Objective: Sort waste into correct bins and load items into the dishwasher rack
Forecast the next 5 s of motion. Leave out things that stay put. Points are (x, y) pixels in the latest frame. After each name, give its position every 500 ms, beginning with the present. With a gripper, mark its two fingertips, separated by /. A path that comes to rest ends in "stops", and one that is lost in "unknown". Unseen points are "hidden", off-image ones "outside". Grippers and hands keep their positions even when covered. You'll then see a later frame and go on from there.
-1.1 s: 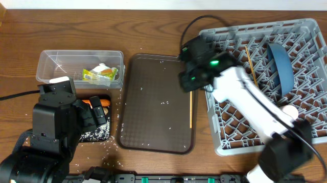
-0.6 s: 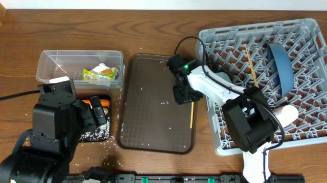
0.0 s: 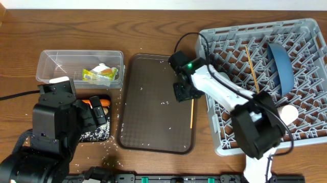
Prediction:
wooden chopstick: (193, 100) (188, 100) (186, 99) (224, 79) (262, 58) (252, 67) (245, 74) hidden (245, 74) stops
right gripper: (187, 98)/(195, 96) (186, 99)/(191, 98) (185, 98)/(188, 98) (223, 78)/(226, 77) (260, 57)/(263, 57) (236, 56)/(248, 63) (211, 61)/(229, 76) (192, 84)/(212, 98) (226, 91)/(256, 80) (239, 102)/(278, 91) (238, 109)/(274, 102)

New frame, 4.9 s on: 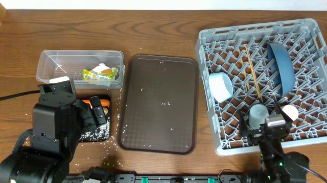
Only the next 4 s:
left gripper: (57, 101)/(95, 98) (57, 101)/(95, 98) (57, 101)/(95, 98) (52, 95)/(91, 92) (46, 89)/(90, 84) (64, 101)/(105, 95) (80, 103)/(111, 99) (85, 103)/(113, 101) (85, 103)/(113, 101)
right gripper: (240, 110)/(275, 102) (235, 107)/(267, 99) stops

